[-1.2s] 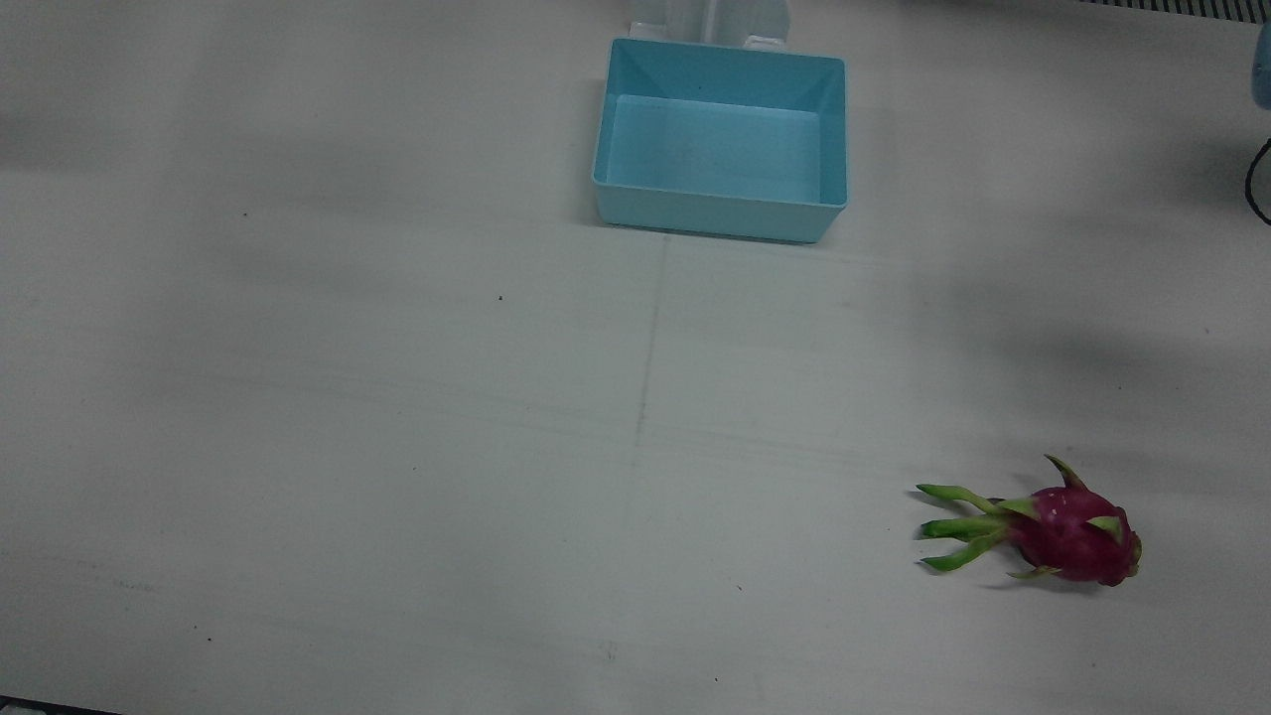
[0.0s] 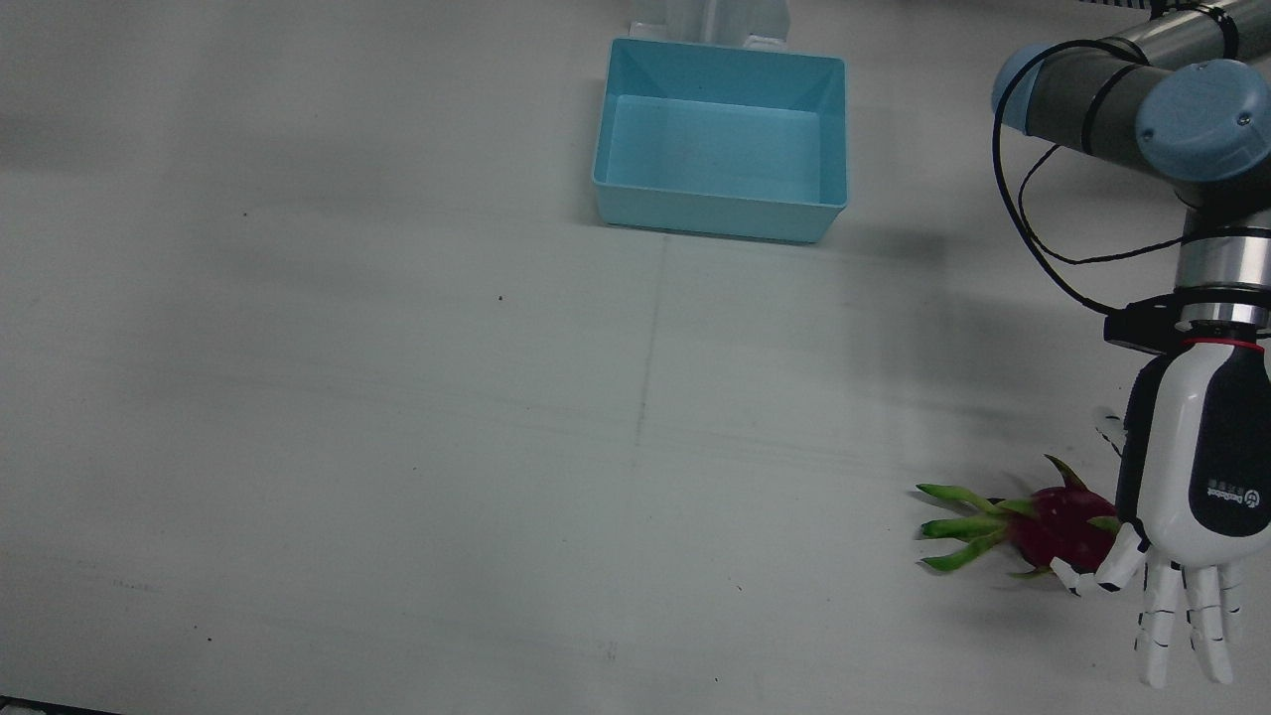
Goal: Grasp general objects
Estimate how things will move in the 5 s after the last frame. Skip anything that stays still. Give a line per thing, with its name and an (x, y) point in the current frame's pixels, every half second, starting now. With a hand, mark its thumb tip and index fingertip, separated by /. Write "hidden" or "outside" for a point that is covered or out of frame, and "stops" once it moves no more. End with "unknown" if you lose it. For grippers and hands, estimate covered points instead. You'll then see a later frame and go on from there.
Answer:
pink dragon fruit: (1053, 532) (1053, 532) (1053, 532) (1058, 531) (1065, 531) (1072, 532) (1077, 531) (1076, 524) (1055, 496) (956, 439) (856, 328)
white five-fingered robot hand: (1053, 562)/(1152, 683) (1032, 562)/(1118, 677) (1012, 562)/(1084, 670) (1014, 562)/(1078, 671) (1023, 562)/(1085, 657) (1034, 562)/(1093, 641) (1039, 551)/(1083, 615) (1038, 537)/(1067, 590) (1017, 512)/(1039, 570) (920, 447)/(912, 489) (818, 328)/(795, 363)

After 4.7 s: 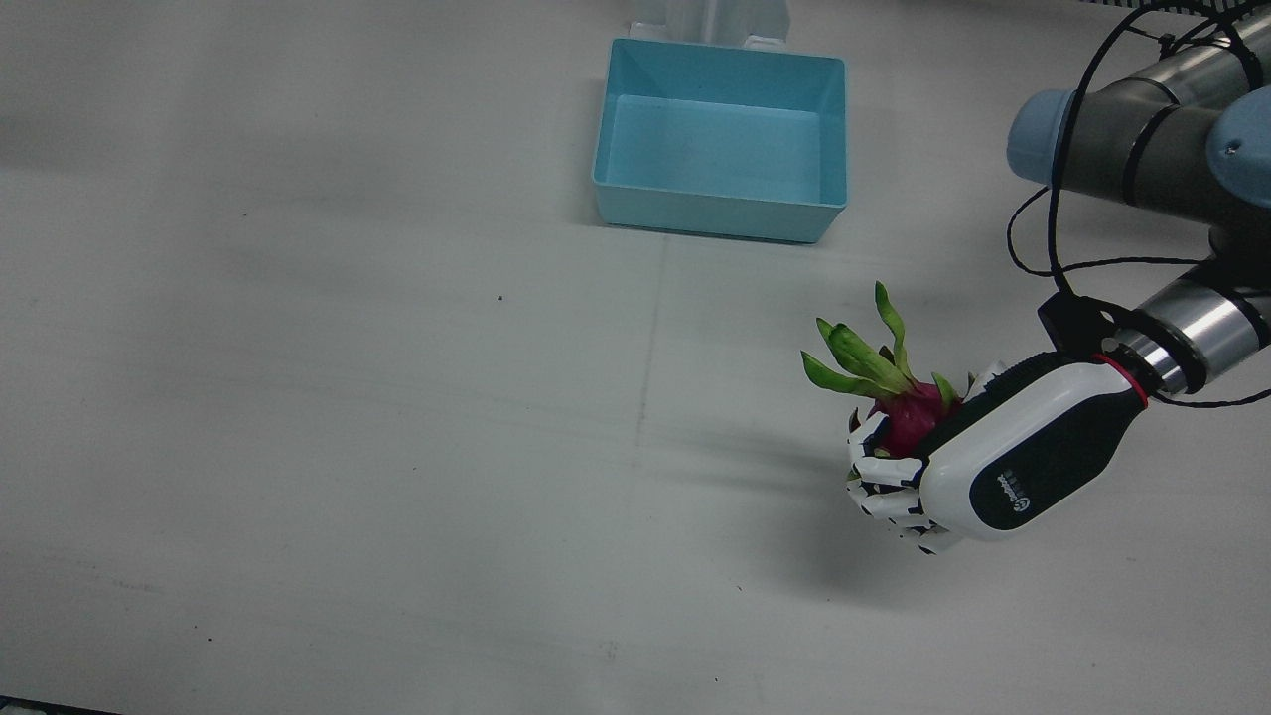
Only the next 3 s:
pink dragon fruit: (912, 413) (810, 258) (713, 106) (687, 35) (707, 76) (727, 116) (743, 149)
white five-fingered robot hand: (876, 417)/(854, 453) (770, 254)/(745, 289) (669, 96)/(641, 130) (640, 21)/(609, 51) (645, 37)/(600, 88) (649, 53)/(591, 125) (653, 66)/(584, 155)

